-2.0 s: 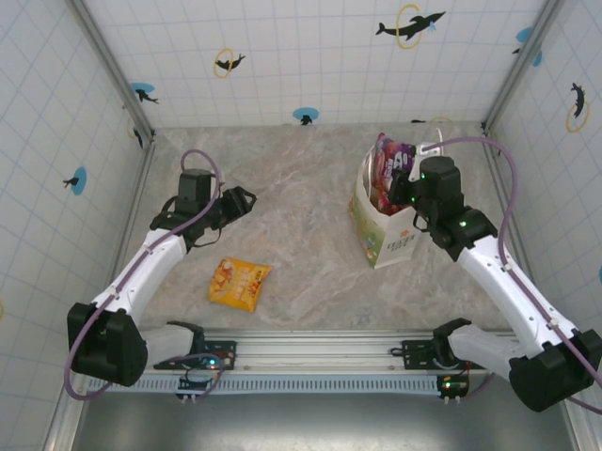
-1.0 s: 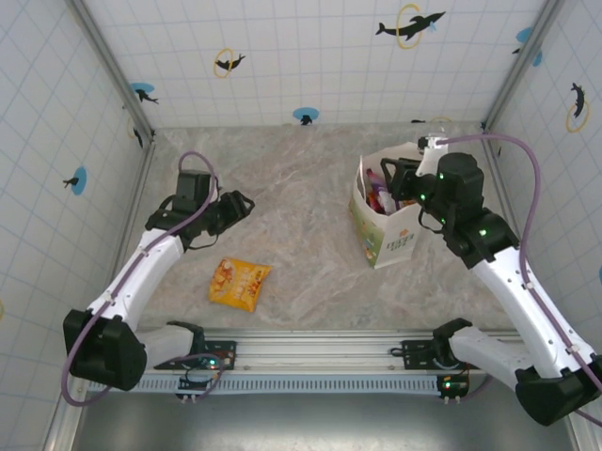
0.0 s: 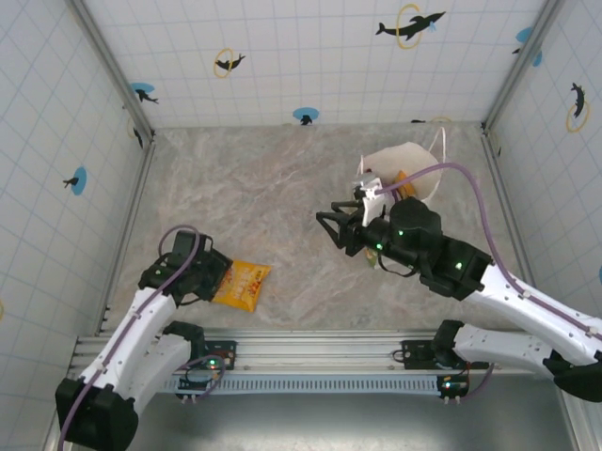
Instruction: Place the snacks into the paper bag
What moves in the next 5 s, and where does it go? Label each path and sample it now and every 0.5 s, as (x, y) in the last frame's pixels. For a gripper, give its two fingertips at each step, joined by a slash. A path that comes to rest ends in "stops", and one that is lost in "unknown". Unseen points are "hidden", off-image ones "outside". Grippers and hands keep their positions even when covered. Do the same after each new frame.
orange snack packet: (238, 284) (253, 277) (267, 270) (268, 269) (267, 269) (267, 269) (267, 266) (266, 264) (262, 224) (264, 182) (276, 166)
robot's left gripper: (218, 284)/(230, 262) (232, 291)/(244, 270) (259, 269)/(272, 251) (231, 260)/(244, 244) (234, 275)/(249, 260) (242, 277)/(255, 266) (251, 276)/(261, 266) (254, 275)/(258, 271) (253, 228)/(254, 227) (253, 188)/(253, 188) (264, 177)/(264, 178)
robot's right gripper: (319, 215)/(333, 206) (308, 223)/(322, 213) (297, 230)/(311, 222) (280, 244)/(295, 238) (279, 266)/(293, 261) (283, 278)/(296, 273) (284, 277)/(293, 274) (282, 277)/(292, 274) (271, 240)/(284, 235) (287, 212)/(301, 203) (317, 191)/(329, 181)

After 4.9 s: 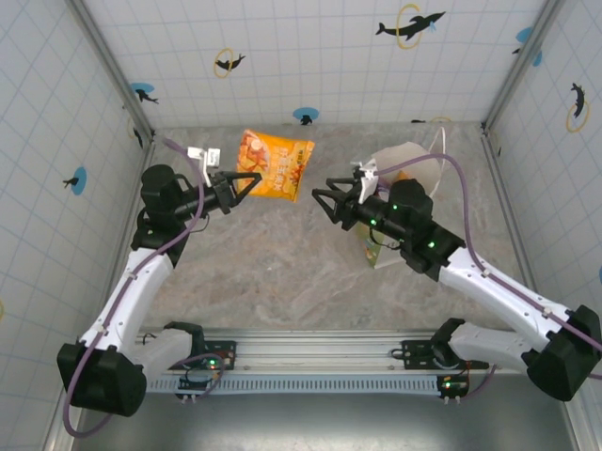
orange snack packet: (273, 165) (289, 169) (303, 170) (306, 169) (310, 171) (321, 166) (364, 147) (410, 144) (410, 163) (402, 177) (394, 187)
robot's left gripper: (260, 176)/(260, 177) (281, 182)/(282, 182) (287, 182)/(287, 182) (287, 178)/(287, 179) (292, 182)/(292, 183) (293, 178)/(293, 181) (284, 161)/(293, 172) (282, 161)/(292, 170) (282, 163)/(293, 171) (283, 164)/(294, 172) (318, 173)/(326, 187)
robot's right gripper: (313, 192)/(326, 183) (321, 193)/(330, 179) (320, 191)/(327, 176) (327, 189)/(334, 175) (325, 187)/(328, 175) (328, 178)/(329, 175) (377, 145)/(378, 144) (416, 158)/(419, 158) (416, 169)/(419, 169) (407, 165)/(416, 167) (447, 128)/(464, 134)

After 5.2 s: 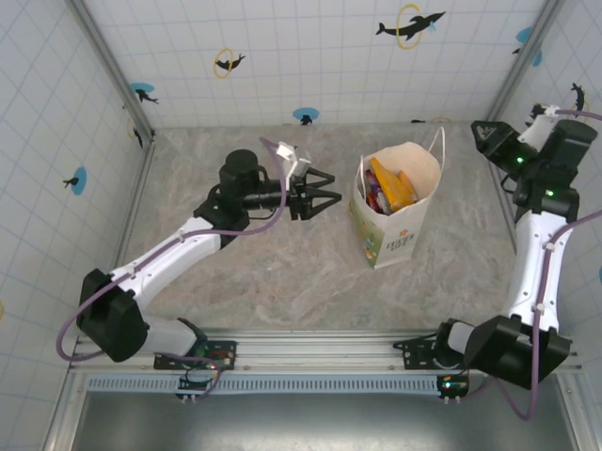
purple snack packet: (379, 195) (379, 195) (379, 195) (379, 195) (378, 194) (366, 192) (321, 196) (308, 198) stops
orange snack packet: (392, 187) (392, 187) (392, 187) (392, 187) (392, 186) (380, 185) (336, 190) (323, 191) stops
white and green paper bag: (393, 205) (393, 205) (393, 205) (393, 205) (393, 204) (382, 203) (339, 206) (323, 209) stops
robot's left gripper: (335, 181)/(340, 197) (365, 182)/(369, 200) (371, 175)/(375, 188) (374, 170)/(377, 177) (373, 168)/(373, 168) (357, 163)/(357, 163) (313, 163)/(313, 163) (284, 167)/(287, 170) (259, 167)/(281, 176) (198, 197)/(234, 191) (172, 239)/(202, 224)
robot's right gripper: (473, 124)/(485, 134) (453, 122)/(458, 131) (434, 130)/(438, 139) (431, 132)/(433, 137) (432, 132)/(433, 134) (419, 133)/(419, 133) (374, 140)/(375, 140) (346, 146)/(347, 146) (365, 144)/(376, 146) (418, 174)/(437, 182) (413, 220)/(442, 228)

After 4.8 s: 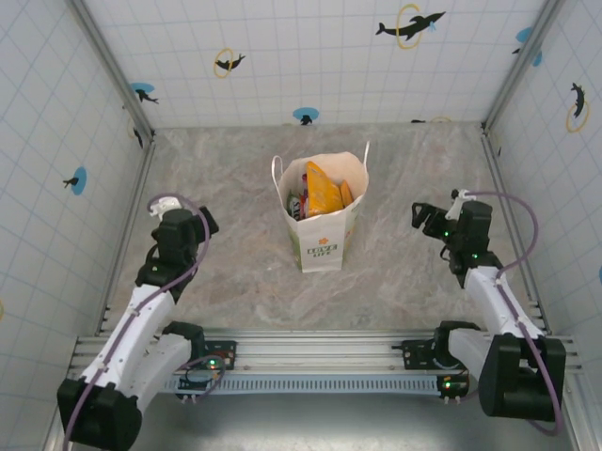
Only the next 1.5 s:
robot's left gripper: (172, 223)/(204, 208) (172, 251)/(201, 237) (168, 239)/(199, 228) (167, 239)/(197, 228)
robot's right gripper: (414, 204)/(441, 213) (413, 233)/(443, 238) stops

